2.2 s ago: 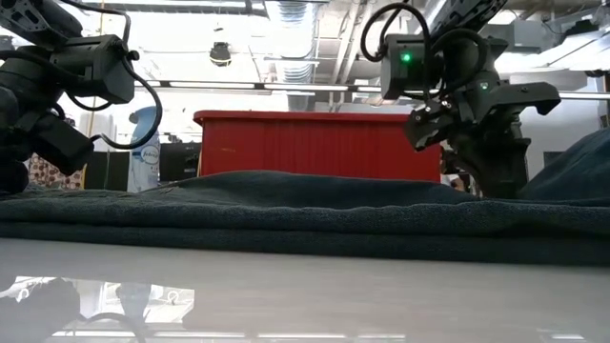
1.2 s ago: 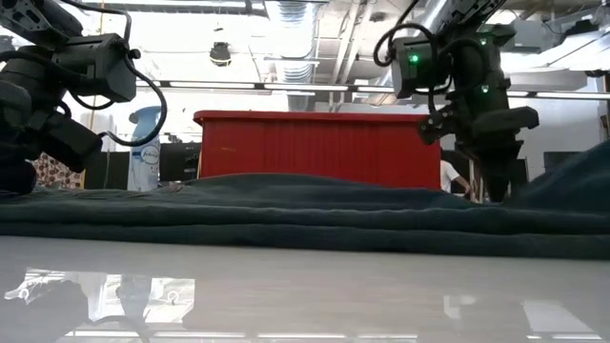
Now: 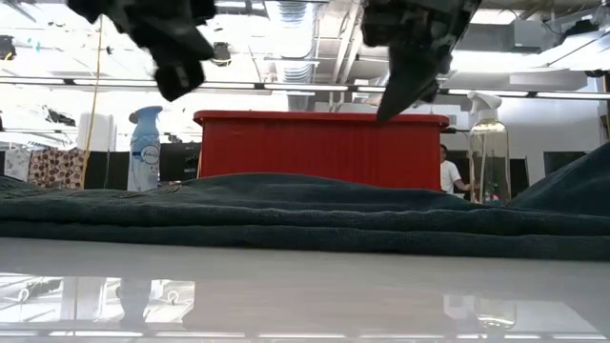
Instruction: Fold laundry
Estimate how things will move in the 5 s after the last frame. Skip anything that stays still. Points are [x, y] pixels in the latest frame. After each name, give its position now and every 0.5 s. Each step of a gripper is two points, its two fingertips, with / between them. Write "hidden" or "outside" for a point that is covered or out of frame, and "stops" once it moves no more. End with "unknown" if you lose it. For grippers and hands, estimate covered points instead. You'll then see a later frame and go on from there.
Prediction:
dark blue jeans: [329, 217] [329, 217] [328, 217] [320, 213] [310, 208] [310, 208] [310, 207] [309, 206] [308, 206] [306, 206] [300, 206]
folded white patterned cloth: hidden hidden hidden hidden hidden hidden hidden hidden hidden [597, 246] [583, 238]
robot's left gripper: [210, 53]/[210, 53] [252, 125]/[252, 125] [203, 238]/[203, 238] [150, 260]/[150, 260] [167, 154]/[167, 154] [279, 117]/[279, 117] [219, 235]/[219, 235] [153, 234]/[153, 234] [137, 223]/[137, 223] stops
robot's right gripper: [380, 120]/[380, 120] [366, 144]/[366, 144] [353, 202]/[353, 202] [314, 197]/[314, 197] [308, 112]/[308, 112] outside outside [502, 16]/[502, 17] [491, 81]/[491, 82] [470, 193]/[470, 193] [458, 224]/[458, 224]

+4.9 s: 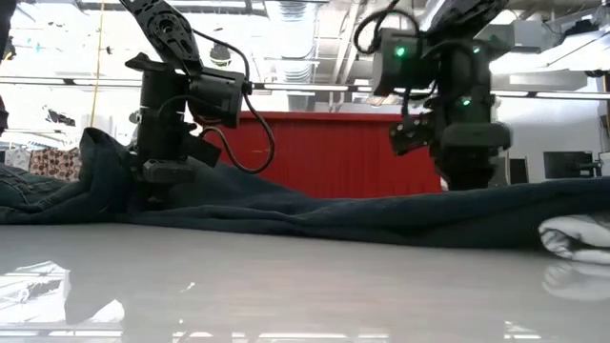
dark blue jeans: [300, 206] [298, 205] [297, 205] [297, 205] [298, 205] [299, 205] [299, 205] [299, 205] [299, 205] [306, 203] [323, 196]
folded white patterned cloth: [583, 238] [580, 235] [577, 234] [577, 234] [584, 235] [596, 235] stops
robot's left gripper: [139, 220]/[139, 220] [142, 220]/[142, 220] [152, 223]/[152, 223] [157, 224]/[157, 224] [160, 224]/[160, 224] [161, 224]/[161, 224] [162, 224]/[162, 224] [162, 224]/[162, 224] [162, 224]/[162, 224] [163, 224]/[163, 224] [185, 209]/[185, 209]
robot's right gripper: [462, 229]/[462, 229] [452, 117]/[452, 117] outside outside outside outside outside outside outside outside outside

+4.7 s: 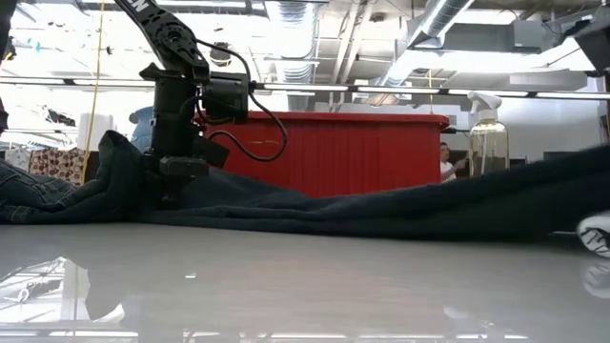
dark blue jeans: [313, 202] [331, 192] [367, 164] [347, 155] [316, 154] [296, 159] [291, 159] [294, 165] [304, 166] [303, 161] [291, 157]
robot's left gripper: [163, 224]/[163, 224] [218, 186]/[218, 186] [289, 79]/[289, 79] [249, 133]/[249, 133] [268, 181]/[268, 181] [335, 110]/[335, 110] [281, 173]/[281, 173] [312, 259]/[312, 259] [301, 224]/[301, 224] [310, 46]/[310, 46] outside
robot's right gripper: outside outside [549, 50]/[552, 51] [469, 29]/[472, 30] outside outside outside outside outside outside outside

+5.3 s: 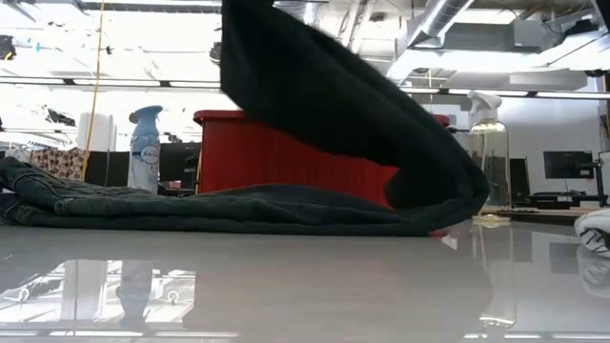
dark blue jeans: [284, 154] [276, 160] [268, 165] [259, 175] [251, 186] [248, 192] [249, 199] stops
robot's left gripper: outside outside outside outside outside outside outside [170, 46]/[170, 46] [227, 110]/[227, 110] [206, 126]/[207, 125] [189, 168]/[192, 165]
robot's right gripper: outside [207, 55]/[208, 55] [198, 55]/[200, 55] [203, 76]/[205, 76] [184, 117]/[190, 115] [178, 117]/[192, 109] [204, 106]/[213, 98] outside outside outside outside

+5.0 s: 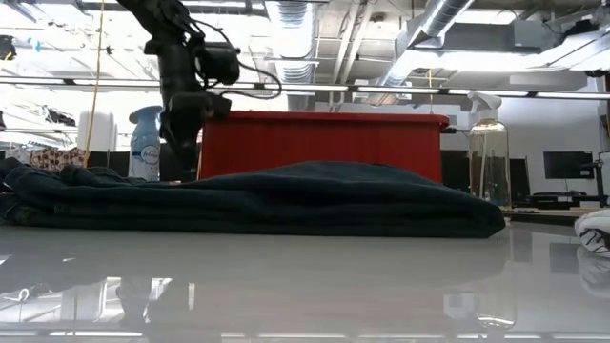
dark blue jeans: [252, 202] [249, 202] [246, 202] [240, 201] [231, 199] [223, 197] [214, 196] [205, 195] [204, 199] [208, 202] [211, 203]
robot's left gripper: [189, 168]/[192, 165] [183, 196]/[183, 195] [180, 195]/[180, 195] [161, 158]/[161, 158] [147, 154]/[147, 154] [119, 145]/[119, 145] [101, 137]/[101, 137] [101, 138]/[101, 138] [100, 138]/[100, 138] [126, 142]/[131, 142] [224, 88]/[227, 87]
robot's right gripper: outside outside outside outside outside outside [281, 88]/[281, 88] [278, 182]/[278, 182] [277, 199]/[277, 199] [279, 200]/[279, 200] [279, 195]/[279, 195]

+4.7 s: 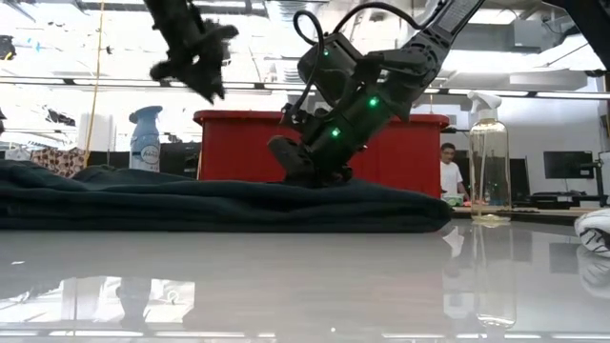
dark blue jeans: [210, 203] [211, 204] [213, 204] [214, 205] [214, 205] [214, 206] [223, 207] [229, 207] [231, 207] [233, 207] [240, 207]
robot's left gripper: [215, 107]/[223, 104] [213, 119]/[213, 119] [191, 214]/[191, 214] [186, 226]/[186, 226] [186, 227]/[186, 227] [186, 228]/[186, 228] [203, 225]/[203, 225] [207, 228]/[207, 228] [208, 227]/[208, 227] [208, 227]/[208, 227] [247, 184]/[247, 184]
robot's right gripper: [280, 200]/[280, 200] [279, 194]/[279, 195] [290, 163]/[291, 163] [372, 164]/[389, 169] [340, 156]/[357, 163] [376, 204]/[376, 204] [390, 215]/[394, 216] [412, 164]/[430, 177] [401, 199]/[430, 218] [389, 225]/[415, 241] [422, 242]/[425, 243]

